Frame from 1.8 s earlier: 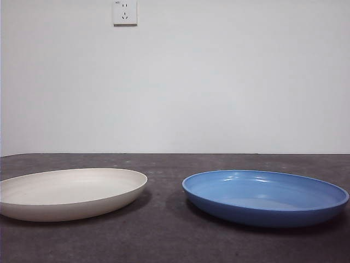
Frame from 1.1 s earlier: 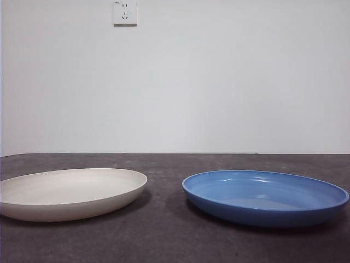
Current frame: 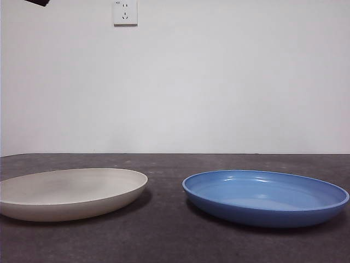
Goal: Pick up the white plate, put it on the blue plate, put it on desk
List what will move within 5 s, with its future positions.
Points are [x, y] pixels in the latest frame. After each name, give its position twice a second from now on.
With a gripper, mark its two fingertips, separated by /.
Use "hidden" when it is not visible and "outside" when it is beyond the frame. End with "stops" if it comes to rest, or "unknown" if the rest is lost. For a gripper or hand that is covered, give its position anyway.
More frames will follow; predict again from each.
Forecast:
white plate: [71, 194] [71, 194] [71, 194] [71, 194] [71, 194] [71, 194] [71, 194] [73, 193] [95, 160] [158, 126] [231, 128]
left gripper: [48, 3]/[45, 5] [39, 15]/[36, 18] [31, 26]/[26, 31] [47, 33]/[0, 57] [48, 107]/[0, 130] [52, 149]/[0, 171] [51, 165]/[0, 184] [29, 184]/[2, 192] [41, 153]/[27, 156] [102, 117]/[91, 122] [167, 119]/[160, 126]
right gripper: outside outside [320, 19]/[322, 23] [320, 19]/[322, 23] [316, 18]/[318, 22] [314, 18]/[317, 22] [314, 18]/[317, 22] [315, 19]/[317, 23] [336, 13]/[338, 17] outside outside

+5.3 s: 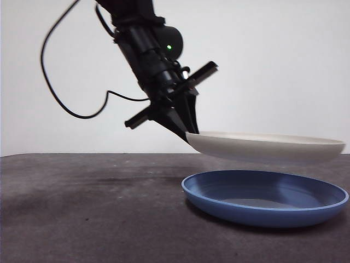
white plate: [266, 148] [267, 160] [268, 170] [263, 185] [262, 187] stops
left gripper: [197, 137]/[190, 145] [196, 145]/[188, 152] [198, 154]/[189, 160] [207, 159]/[185, 166] [215, 130]/[176, 150] [206, 50]/[165, 84] outside outside outside outside outside
right gripper: outside outside outside outside outside outside outside [346, 16]/[349, 44] [305, 78]/[349, 107] [287, 147]/[345, 174] [288, 178]/[336, 195]

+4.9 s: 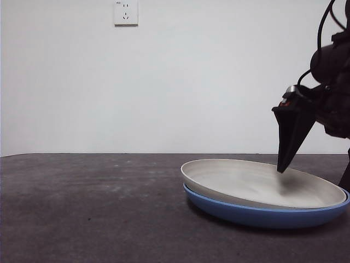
white plate: [262, 187] [262, 188] [253, 181] [194, 164] [162, 163] [158, 173] [167, 178] stops
blue plate: [266, 199] [265, 200] [258, 192] [199, 176] [167, 173] [162, 181] [169, 188] stops
right gripper: [280, 172]/[337, 194] [317, 198]/[331, 198] [311, 177]/[325, 174] [256, 162]/[269, 160] [223, 161]/[233, 161] [217, 174]/[225, 176] [217, 180]/[245, 190] [223, 108]/[270, 124] [265, 15]/[313, 25] outside outside

